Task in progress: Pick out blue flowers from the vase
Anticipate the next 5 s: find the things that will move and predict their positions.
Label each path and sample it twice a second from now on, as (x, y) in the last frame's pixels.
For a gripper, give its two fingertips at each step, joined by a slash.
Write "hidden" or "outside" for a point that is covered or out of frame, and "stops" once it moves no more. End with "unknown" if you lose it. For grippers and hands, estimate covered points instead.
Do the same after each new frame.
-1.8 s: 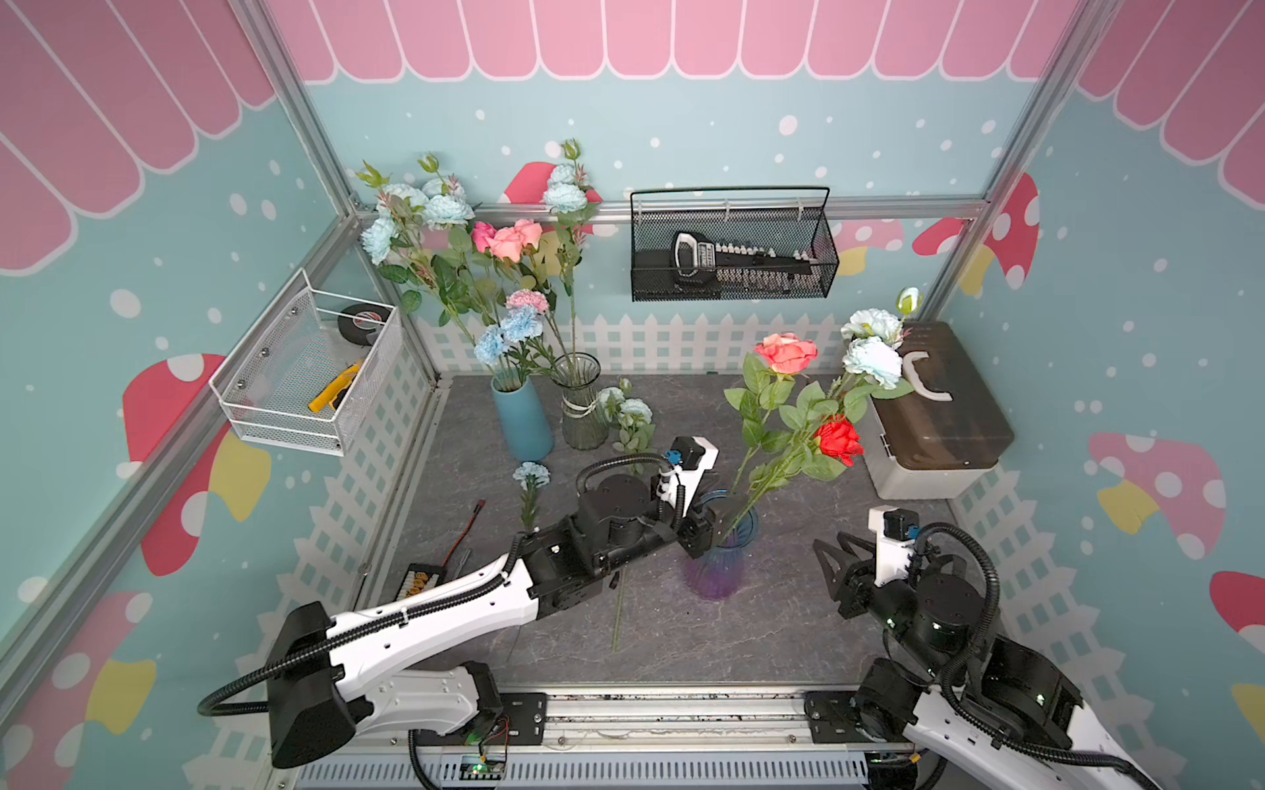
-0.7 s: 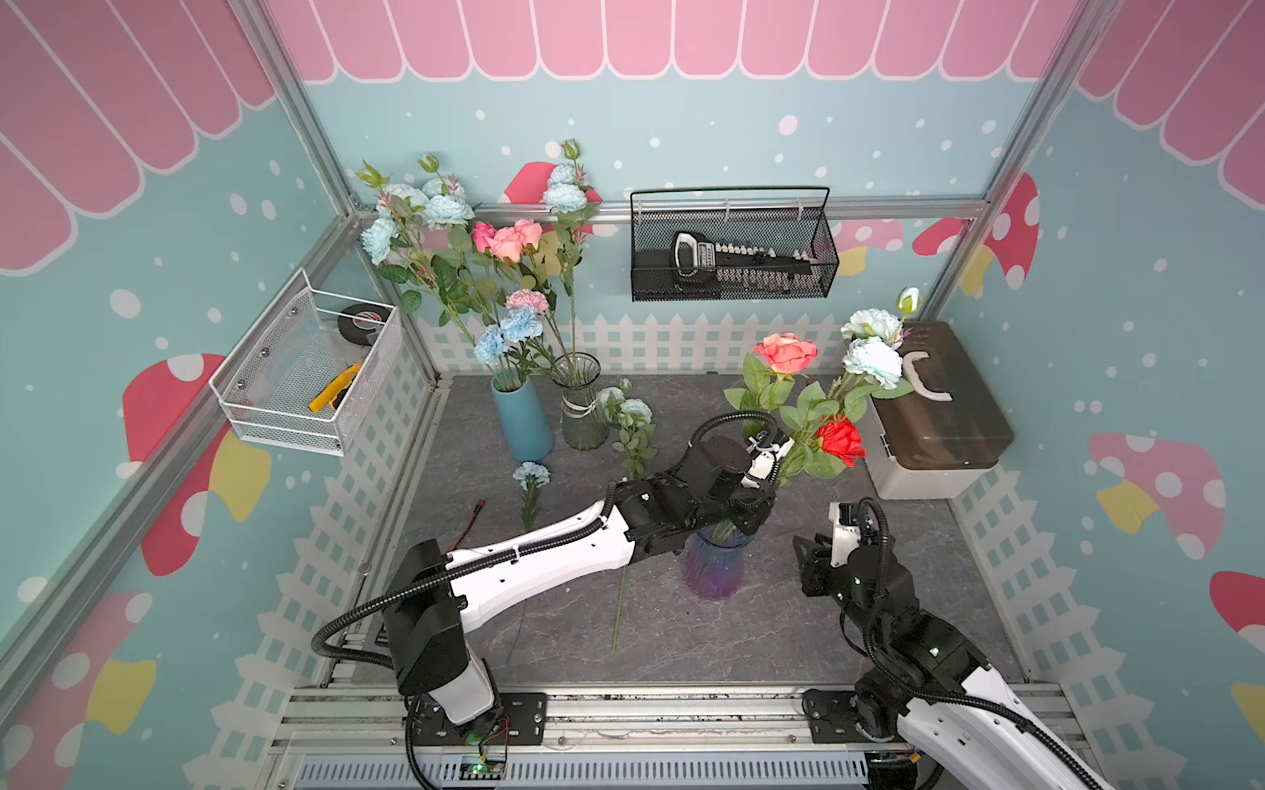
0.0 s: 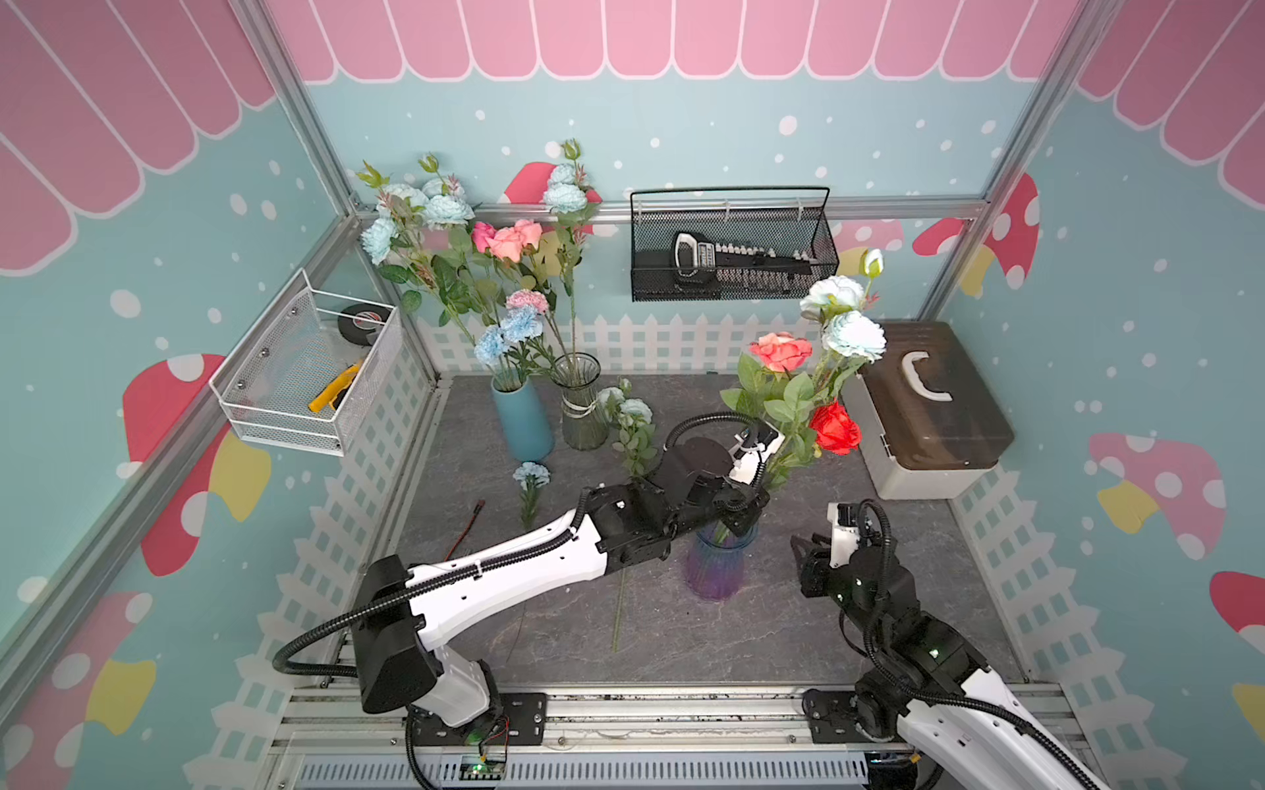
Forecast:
pale blue peony stem: (803, 391) (805, 406) (783, 391) (795, 397) (793, 394) (789, 382) (778, 350) (767, 300) (740, 243) (673, 215) (638, 278)
robot's left gripper: (769, 475)/(770, 476) (757, 478)/(764, 484) (755, 475)/(767, 486) (759, 477)/(771, 487) (761, 478)/(764, 481) (757, 473)/(758, 474) (753, 453)/(754, 454) (751, 419)/(752, 420) (733, 395)/(734, 397) (671, 373)/(672, 374) (614, 384)/(616, 385)

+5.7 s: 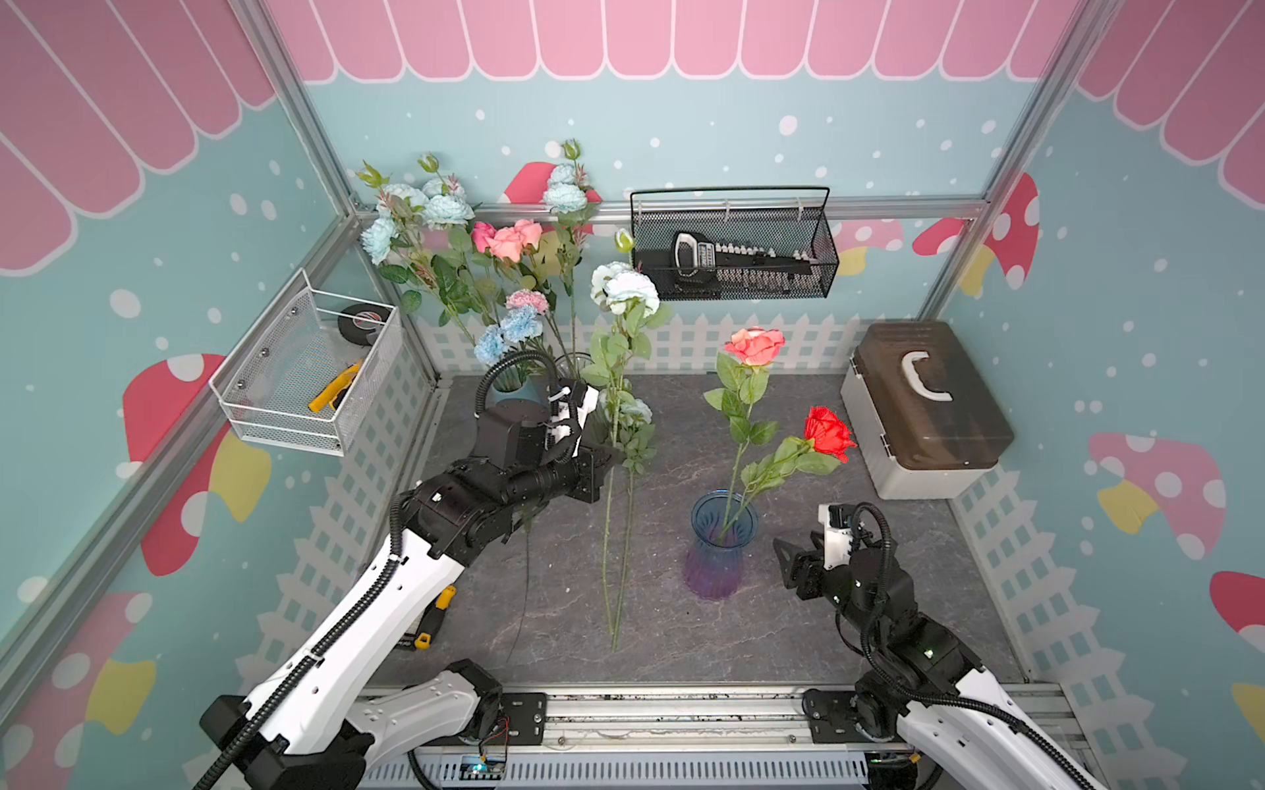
pale blue peony stem: (619, 399) (629, 427) (653, 453) (664, 467) (663, 474) stops
robot's left gripper: (616, 454)/(617, 455) (625, 472)/(626, 472) (657, 481)/(658, 481) (664, 484)/(665, 484) (651, 486)/(655, 486) (642, 474)/(660, 472) (610, 492)/(632, 492) (597, 478)/(625, 477) (586, 474)/(614, 471) stops
robot's right gripper: (775, 542)/(809, 536) (774, 542)/(808, 537) (774, 542)/(808, 537) (774, 542)/(808, 537) (774, 542)/(807, 537) (782, 545)/(810, 539) (789, 537)/(814, 526) (759, 520)/(779, 499) (690, 529)/(716, 500) (691, 544)/(716, 513) (693, 551)/(715, 526)

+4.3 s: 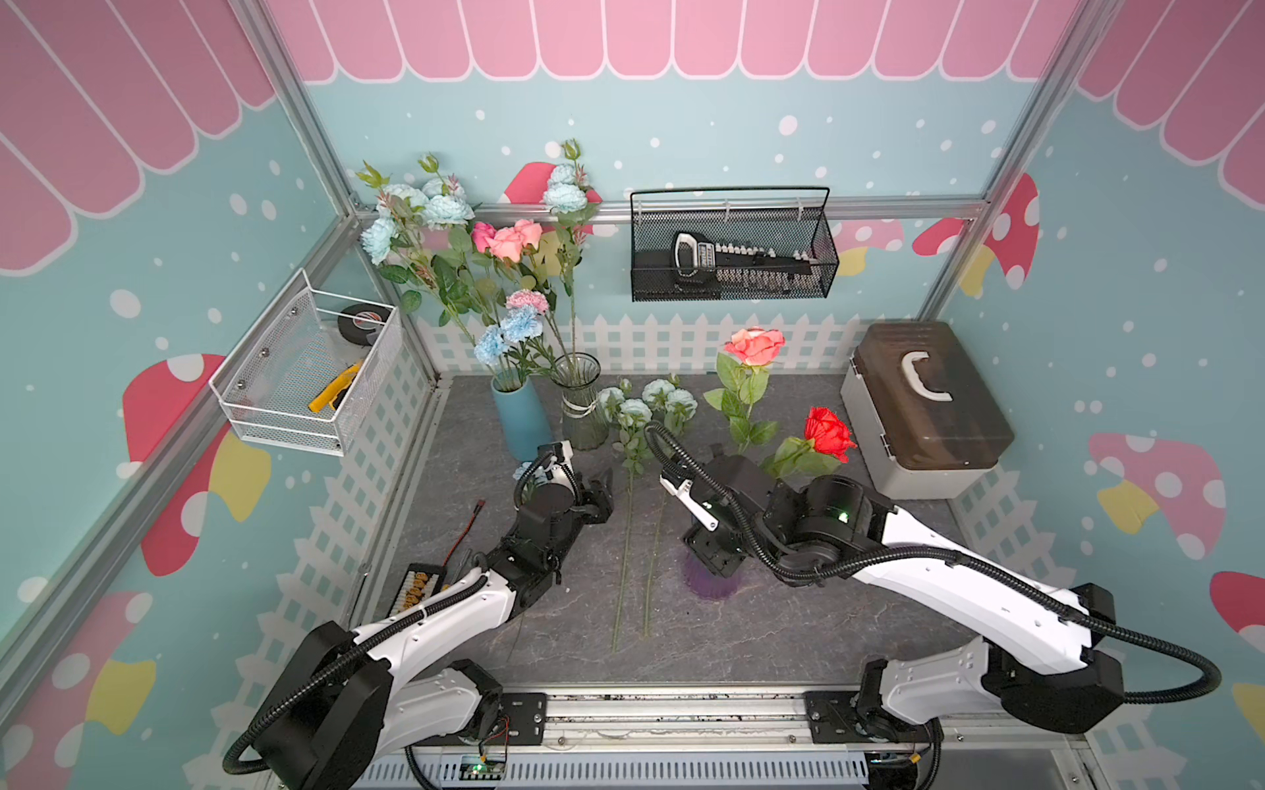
blue-purple glass vase: (718, 545) (718, 545) (718, 545) (719, 545) (727, 541) (753, 517) (779, 476) (798, 423) (810, 393) (818, 398) (826, 409)
coral rose: (741, 421) (741, 421) (741, 421) (743, 422) (798, 433) (840, 423) (838, 371) (868, 330) (888, 312) (900, 316) (901, 321)
red rose: (779, 474) (779, 474) (779, 474) (782, 476) (820, 506) (848, 484) (864, 436) (880, 393) (885, 380) (893, 387) (900, 395)
robot's right gripper: (687, 540)/(713, 509) (694, 542)/(716, 516) (699, 556)/(720, 533) (706, 551)/(723, 534) (727, 536)/(732, 531) (753, 507)/(758, 504) (772, 463)/(777, 460) (794, 411)/(799, 408) (805, 382)/(810, 380) (820, 388)/(824, 386) (825, 397)/(829, 395)

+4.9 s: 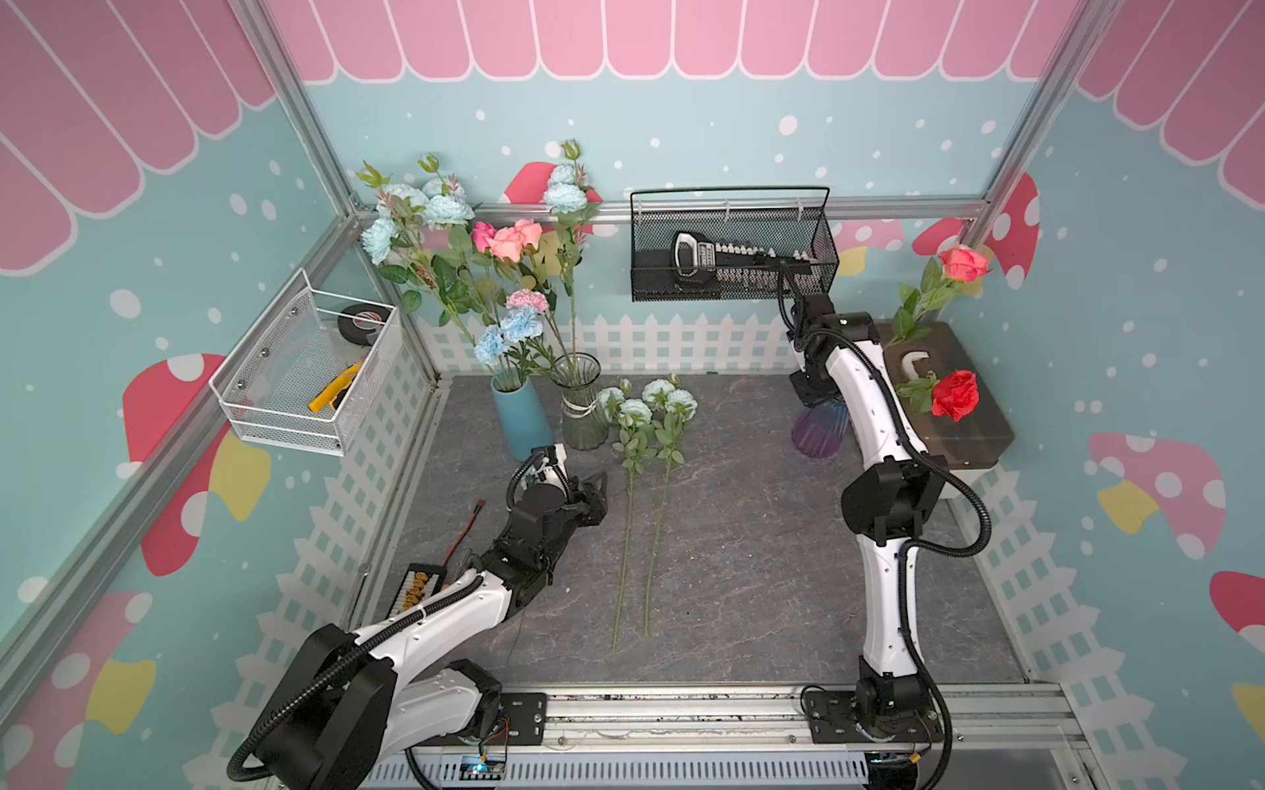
coral rose: (905, 322) (886, 317) (868, 312) stops
robot's left gripper: (579, 478)/(605, 475) (579, 478)/(605, 475) (579, 478)/(605, 475) (580, 478)/(606, 475) (583, 479)/(608, 476) (581, 477)/(607, 474) (582, 477)/(607, 474) (563, 441)/(592, 439) (583, 356)/(615, 359) (584, 386)/(611, 393) (570, 378)/(597, 385)
robot's right gripper: (825, 397)/(829, 395) (815, 408)/(840, 395) (800, 398)/(827, 385) (797, 431)/(823, 420) (793, 495)/(817, 492) (800, 470)/(823, 472) (803, 460)/(824, 463) (763, 478)/(783, 477) stops

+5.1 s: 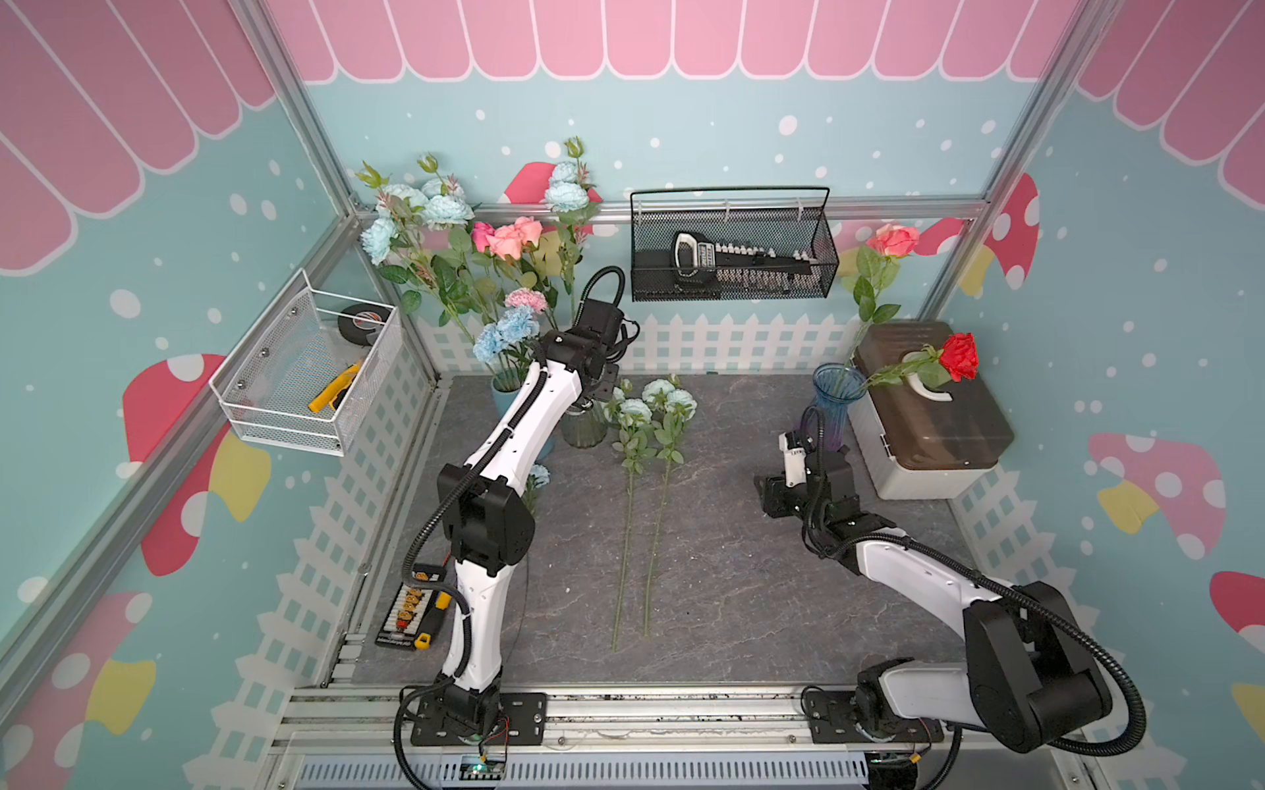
pale blue peony stem: (627, 484) (627, 484) (627, 484) (627, 484) (644, 491) stops
clear glass vase with flowers: (579, 399) (579, 399) (580, 402) (581, 407) (611, 424) (639, 431) (697, 461) (732, 511) (744, 558) stops
robot's left gripper: (572, 378)/(599, 385) (581, 369)/(606, 377) (586, 375)/(595, 378) (587, 378)/(592, 380) (619, 398)/(624, 400) (641, 397)/(645, 401) (711, 449)/(714, 453) (751, 496)/(754, 501) (764, 546)/(766, 551) stops
robot's right gripper: (755, 479)/(780, 476) (755, 479)/(780, 476) (755, 480)/(780, 476) (755, 480)/(780, 477) (755, 480)/(780, 477) (755, 480)/(781, 477) (772, 477)/(805, 479) (782, 478)/(814, 483) stops

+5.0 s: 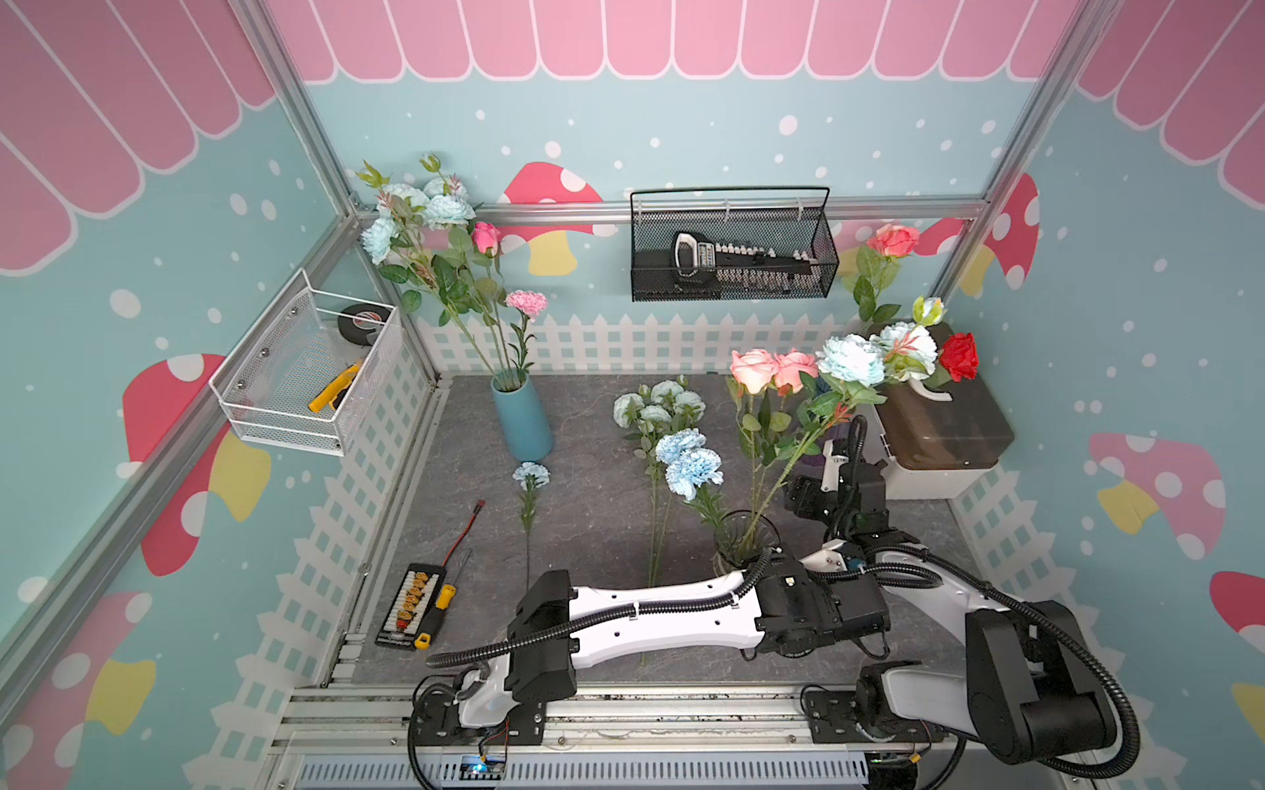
robot's left gripper: (766, 550)/(770, 558) (770, 535)/(776, 549) (775, 544)/(776, 546) (762, 533)/(764, 537) (761, 527)/(768, 542) (761, 519)/(776, 551) (777, 488)/(807, 526) (625, 454)/(663, 471) (558, 454)/(594, 457) (591, 468)/(623, 472) (596, 468)/(628, 473)
robot's right gripper: (784, 478)/(817, 484) (784, 478)/(817, 484) (784, 478)/(816, 484) (784, 477)/(816, 484) (784, 477)/(816, 484) (784, 477)/(816, 484) (784, 477)/(816, 484) (799, 479)/(825, 482) (801, 485)/(821, 479) (735, 512)/(746, 501) (725, 500)/(733, 494)

